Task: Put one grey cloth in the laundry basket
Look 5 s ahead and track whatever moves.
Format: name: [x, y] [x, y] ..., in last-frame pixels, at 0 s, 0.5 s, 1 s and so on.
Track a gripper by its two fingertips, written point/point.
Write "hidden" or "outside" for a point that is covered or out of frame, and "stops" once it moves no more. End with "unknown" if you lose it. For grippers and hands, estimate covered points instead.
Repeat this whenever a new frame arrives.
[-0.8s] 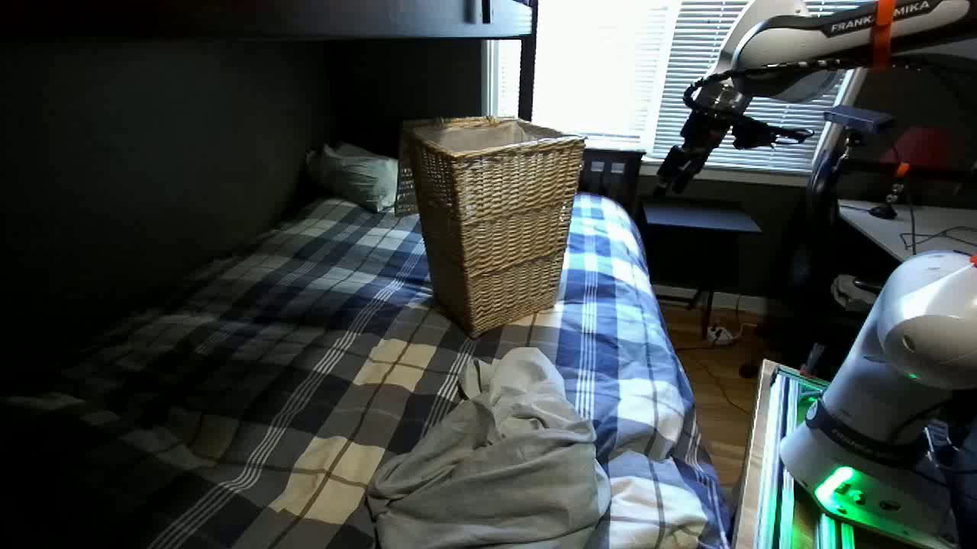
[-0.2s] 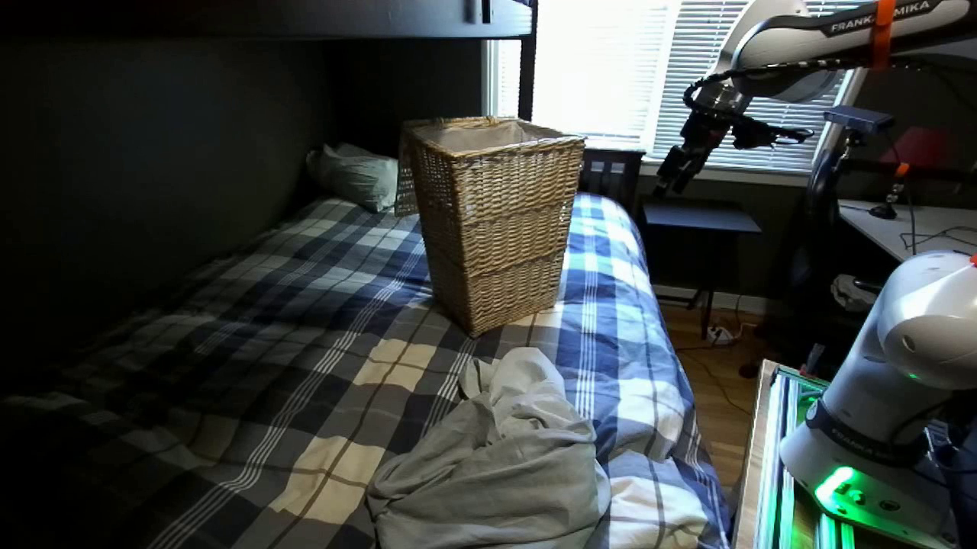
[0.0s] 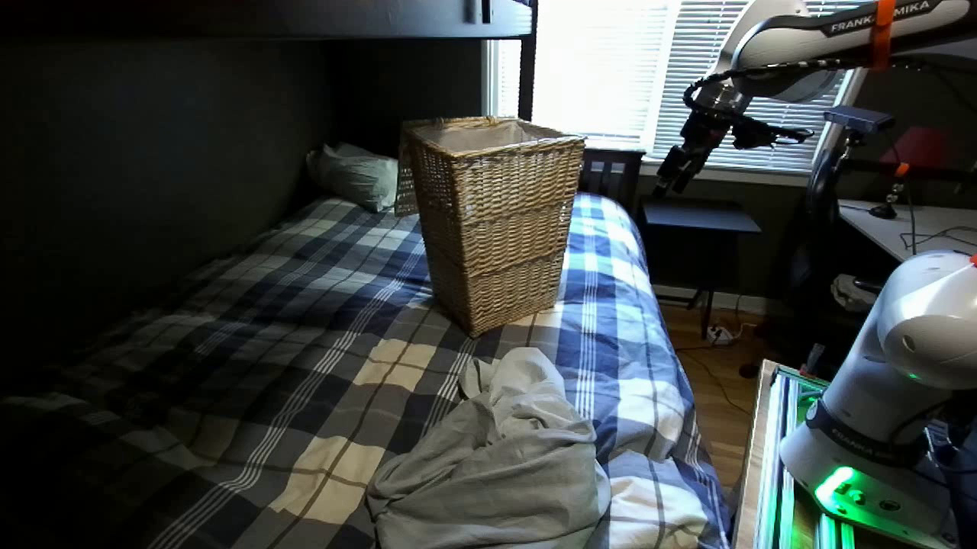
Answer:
gripper: [675, 193]/[658, 199] [674, 194]/[657, 201] [672, 239]/[652, 248] [640, 281]/[631, 297] [625, 300]/[624, 323] [623, 316]/[629, 344] [600, 369]/[617, 410] [565, 390]/[586, 435] [546, 420]/[570, 465] [546, 454]/[564, 484] [564, 481]/[566, 486]

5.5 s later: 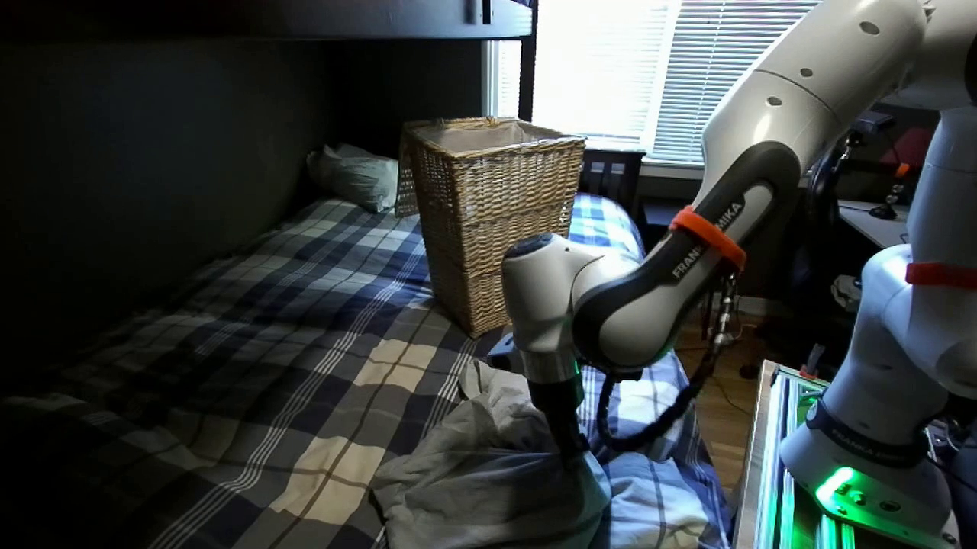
grey cloth: [492, 483] [516, 447] [507, 336] [486, 233] [495, 212] [503, 190] [512, 168] [521, 146] [531, 138] [539, 168] [539, 168]
gripper: [571, 465]/[572, 466] [553, 358]/[553, 358] [511, 201]/[511, 201] [497, 130]/[497, 130] [496, 121]/[496, 121] [507, 101]/[507, 101] [502, 76]/[502, 76] [495, 56]/[495, 56] [525, 53]/[525, 54] [532, 74]/[520, 86] [554, 88]/[538, 106]

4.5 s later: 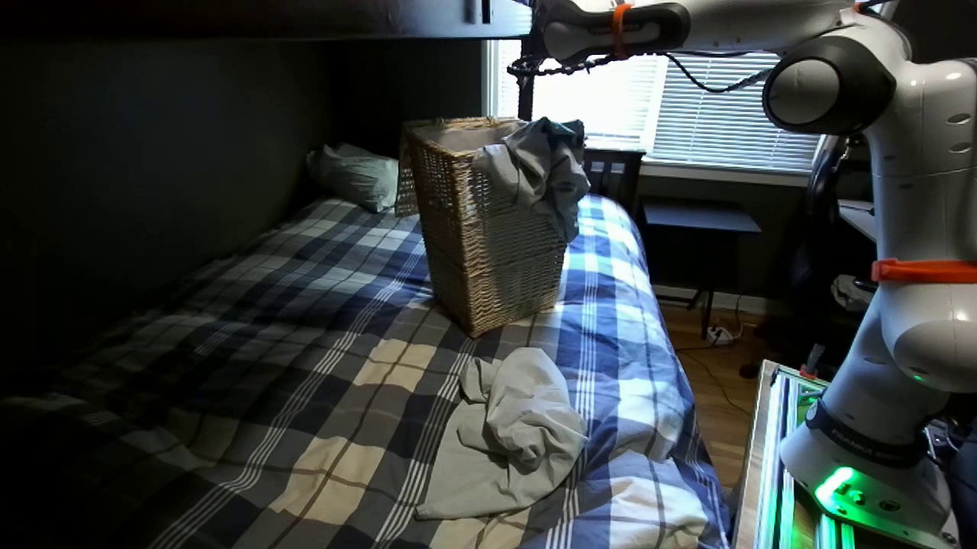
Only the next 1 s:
gripper: [531, 73]/[521, 84] [552, 88]/[536, 107] [581, 60]/[568, 69]

